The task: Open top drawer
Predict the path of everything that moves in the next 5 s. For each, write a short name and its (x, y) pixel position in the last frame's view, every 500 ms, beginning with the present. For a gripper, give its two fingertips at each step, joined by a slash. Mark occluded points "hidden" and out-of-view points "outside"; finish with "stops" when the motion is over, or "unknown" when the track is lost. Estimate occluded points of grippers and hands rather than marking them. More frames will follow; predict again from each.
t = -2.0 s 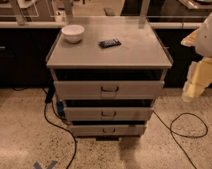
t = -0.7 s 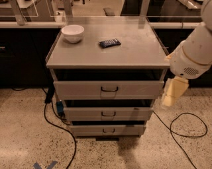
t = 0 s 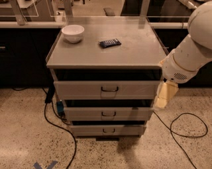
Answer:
robot gripper with yellow fingers: (157, 109)/(159, 64) (151, 111)/(153, 69) (145, 112)/(146, 73) (138, 114)/(139, 76) (131, 117)/(131, 80) (126, 117)/(125, 81) (124, 117)/(123, 81) (123, 112)/(122, 76) (122, 107)/(121, 74) (121, 107)/(119, 77) (123, 107)/(119, 79)

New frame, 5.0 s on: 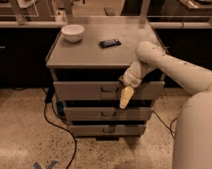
gray drawer with metal handle: (109, 88) (109, 92) (109, 93) (109, 93) (109, 93) (109, 95) (110, 100) (110, 100) (110, 102) (110, 107) (110, 108)
robot gripper with yellow fingers: (123, 107)/(119, 79) (128, 110)/(122, 83) (128, 111)/(122, 85) (127, 111)/(120, 86) (125, 111)/(118, 87) (126, 112)/(119, 89) (129, 116)/(121, 95) (130, 122)/(122, 97) (131, 126)/(123, 101) (133, 131)/(124, 105) (133, 137)/(124, 110)

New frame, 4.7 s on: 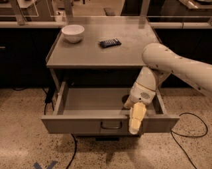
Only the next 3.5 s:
gray drawer with metal handle: (110, 108) (110, 108) (110, 110) (111, 113) (111, 113) (111, 116) (111, 117) (111, 118)
robot gripper with yellow fingers: (133, 132)/(125, 107) (133, 139)/(124, 112) (135, 145)/(126, 117) (136, 148)/(126, 120) (132, 151)/(124, 123) (134, 152)/(125, 126) (135, 150)/(127, 126) (138, 147)/(131, 122)

